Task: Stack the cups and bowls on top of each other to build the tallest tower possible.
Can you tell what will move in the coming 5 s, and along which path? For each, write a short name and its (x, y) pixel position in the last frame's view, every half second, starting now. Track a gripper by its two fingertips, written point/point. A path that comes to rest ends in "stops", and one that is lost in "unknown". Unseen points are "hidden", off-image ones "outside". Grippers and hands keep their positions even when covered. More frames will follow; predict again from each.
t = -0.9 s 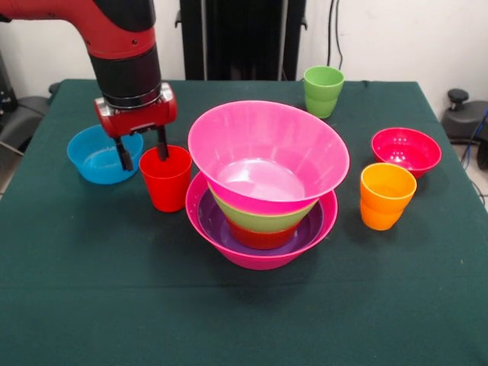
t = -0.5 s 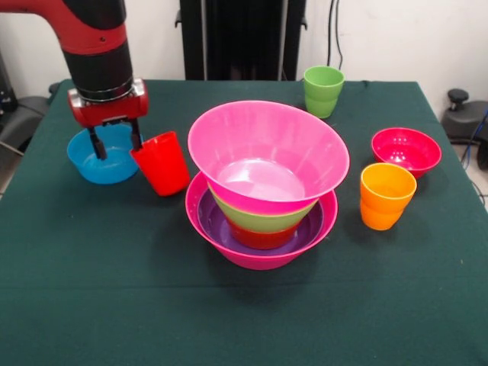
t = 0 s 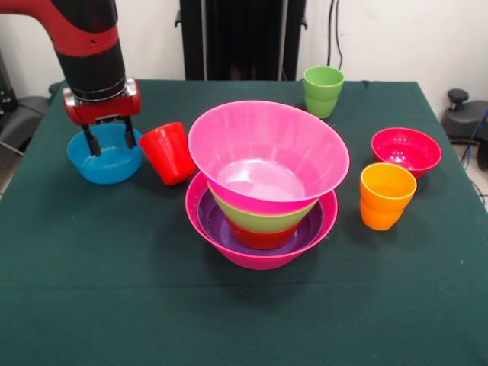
red plastic cup: (168, 153) (183, 145) (187, 141) (177, 143) (175, 143) stops
blue plastic bowl: (105, 154) (105, 154) (105, 154) (108, 156) (116, 158) (120, 158) stops
gripper: (133, 150)/(108, 155) (137, 151)/(112, 156) (137, 151)/(112, 157) (142, 148)/(117, 154) (152, 143)/(128, 150) (152, 142)/(128, 149) (149, 141)/(125, 148) (147, 141)/(123, 147) (147, 140)/(123, 147) (141, 138)/(117, 144) (133, 137)/(107, 143)

